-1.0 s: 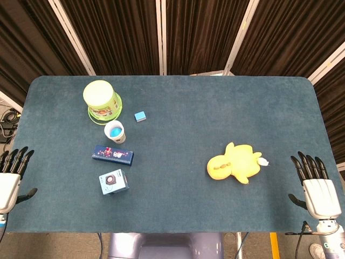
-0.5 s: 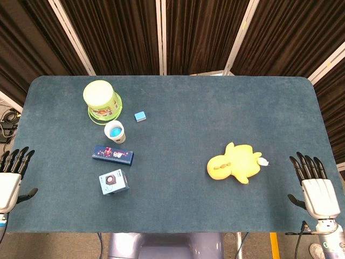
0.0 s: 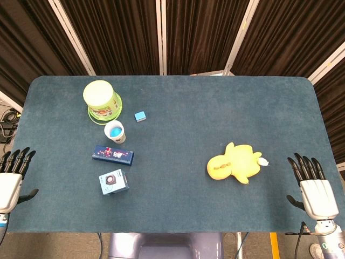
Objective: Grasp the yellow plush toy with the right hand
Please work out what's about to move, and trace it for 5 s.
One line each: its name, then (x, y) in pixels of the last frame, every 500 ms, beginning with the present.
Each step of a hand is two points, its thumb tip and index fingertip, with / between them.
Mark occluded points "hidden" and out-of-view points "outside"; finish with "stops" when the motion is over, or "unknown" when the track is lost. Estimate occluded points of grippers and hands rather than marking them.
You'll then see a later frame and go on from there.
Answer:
left hand: (38, 189)/(35, 151) (37, 189)/(33, 151) (37, 188)/(33, 149) (38, 188)/(35, 150) (39, 189)/(37, 151) (40, 190)/(39, 151) (41, 190)/(40, 152) stops
right hand: (287, 196)/(288, 158) (282, 190)/(282, 157) (250, 179)/(241, 147) (239, 173)/(229, 147) (233, 174)/(223, 151) (239, 170)/(231, 147) (241, 171)/(232, 147) (234, 176)/(223, 152) (226, 178)/(213, 154) (236, 170)/(226, 148) (237, 174)/(226, 152)

